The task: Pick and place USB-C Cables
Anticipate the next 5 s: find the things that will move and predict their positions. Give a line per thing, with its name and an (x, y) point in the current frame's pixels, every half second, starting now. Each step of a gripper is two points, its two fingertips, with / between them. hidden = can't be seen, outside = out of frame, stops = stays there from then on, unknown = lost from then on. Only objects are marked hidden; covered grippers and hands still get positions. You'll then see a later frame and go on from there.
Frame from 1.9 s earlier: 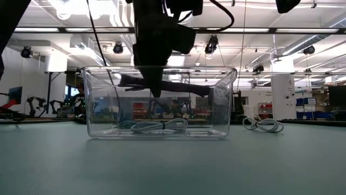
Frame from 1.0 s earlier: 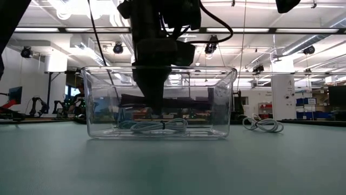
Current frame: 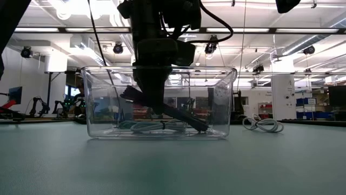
dark braided cable bundle: (164, 109) (162, 124) (161, 127) stops
white coiled cable: (263, 125) (263, 125) (263, 125) (263, 125) (263, 125) (263, 125) (263, 125) (264, 125) (266, 125) (266, 124) (262, 113)
left gripper: (157, 114)/(161, 113) (160, 107)/(163, 106) (168, 57)/(171, 50) (177, 15)/(180, 11) outside outside outside outside outside outside outside
right gripper: outside outside (259, 2)/(263, 0) (250, 27)/(253, 13) (247, 53)/(246, 42) (262, 85)/(255, 80) (267, 110)/(258, 108) (265, 121)/(259, 120) (263, 130)/(260, 127) (263, 131)/(261, 128) (259, 119)/(257, 117)

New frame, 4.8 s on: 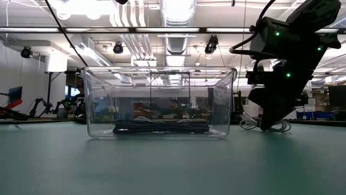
white coiled cable: (265, 124) (256, 96) (246, 68) (237, 43) (230, 25) (224, 11) (224, 12) (223, 12) (222, 13) (217, 16) (194, 23)
left gripper: outside outside outside outside outside (201, 8)/(207, 0) (206, 3)/(211, 0) (208, 0)/(213, 0) (208, 0)/(211, 0) (209, 0)/(210, 0) (191, 6)/(192, 5)
right gripper: (263, 131)/(262, 128) (253, 102)/(251, 100) (242, 74)/(240, 71) (231, 47)/(230, 44) (221, 26)/(220, 23) (212, 9)/(212, 6) (212, 10)/(212, 6) (212, 10)/(212, 6) (212, 10)/(212, 6) (213, 11)/(213, 6) (216, 15)/(217, 7)

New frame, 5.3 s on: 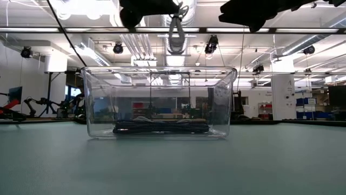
white coiled cable: (177, 27) (161, 28) (152, 58) (147, 84) (147, 94) (147, 96) (147, 107) (151, 117) stops
left gripper: (178, 10)/(179, 8) (165, 15)/(167, 13) (158, 47)/(160, 45) (155, 75)/(157, 74) (155, 86)/(157, 85) (155, 88)/(157, 87) (155, 89)/(157, 88) (154, 87)/(157, 87) (155, 68)/(157, 67) (155, 59)/(158, 58) (148, 76)/(152, 75)
right gripper: (219, 19)/(221, 8) (226, 16)/(228, 6) (228, 15)/(230, 6) (229, 15)/(232, 6) (229, 16)/(232, 6) (229, 16)/(232, 6) (229, 16)/(232, 6) (229, 17)/(232, 8) stops

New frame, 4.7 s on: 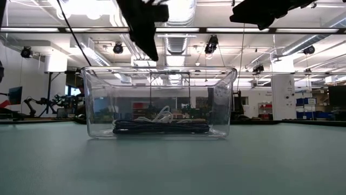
green braided cable bundle: hidden hidden hidden hidden hidden hidden hidden hidden (147, 80) (156, 59) (168, 34)
left gripper: (155, 61)/(157, 60) (144, 86)/(148, 85) (139, 108)/(146, 108) (141, 120)/(148, 120) (135, 123)/(142, 123) (130, 126)/(136, 126) (132, 115)/(138, 114) (137, 101)/(141, 100) (142, 86)/(145, 85) (155, 60)/(157, 58) (169, 31)/(172, 29)
right gripper: (230, 18)/(232, 9) (230, 18)/(232, 9) (230, 18)/(232, 9) (230, 18)/(232, 9) (230, 18)/(232, 9) (230, 18)/(232, 9) (230, 19)/(232, 9) (229, 19)/(232, 10) (229, 19)/(232, 10) (224, 14)/(227, 7) (218, 7)/(221, 4)

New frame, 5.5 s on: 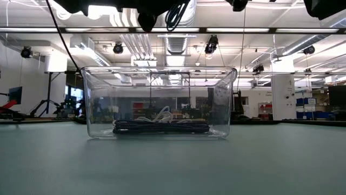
green braided cable bundle: (180, 8) (184, 8) (188, 8) (189, 10) (188, 11) (188, 13) (177, 38) (167, 63) (167, 84) (162, 106) (154, 119)
left gripper: (184, 2)/(187, 0) (188, 1)/(190, 0) (191, 0)/(193, 0) (181, 0)/(182, 0) (162, 0)/(161, 0) (142, 0)/(140, 0) (135, 0)/(133, 0) (129, 0)/(125, 0) stops
right gripper: (212, 0)/(216, 0) (206, 0)/(209, 0) (200, 0)/(203, 0) (195, 0)/(196, 0) (189, 0)/(190, 0) (183, 0)/(184, 0) (170, 30)/(170, 29) (157, 60)/(155, 58) (156, 81)/(154, 79) (156, 94)/(154, 92) (156, 92)/(152, 90)

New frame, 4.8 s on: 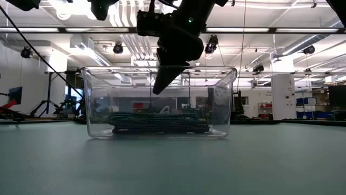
left gripper: (129, 0)/(125, 0) (129, 0)/(125, 0) (130, 0)/(126, 0) (131, 2)/(128, 0) (128, 5)/(125, 1) (113, 8)/(110, 4) (93, 13)/(89, 10) (81, 14)/(77, 11) (72, 16)/(68, 13) (74, 24)/(70, 21) (76, 31)/(72, 29)
right gripper: (157, 94)/(154, 92) (154, 89)/(151, 87) (155, 49)/(151, 45) (206, 25)/(203, 21) (241, 29)/(240, 26) (252, 40)/(251, 37) (257, 43)/(256, 40) (265, 39)/(264, 37) (271, 38)/(270, 36) (269, 45)/(268, 43) (268, 52)/(267, 50)

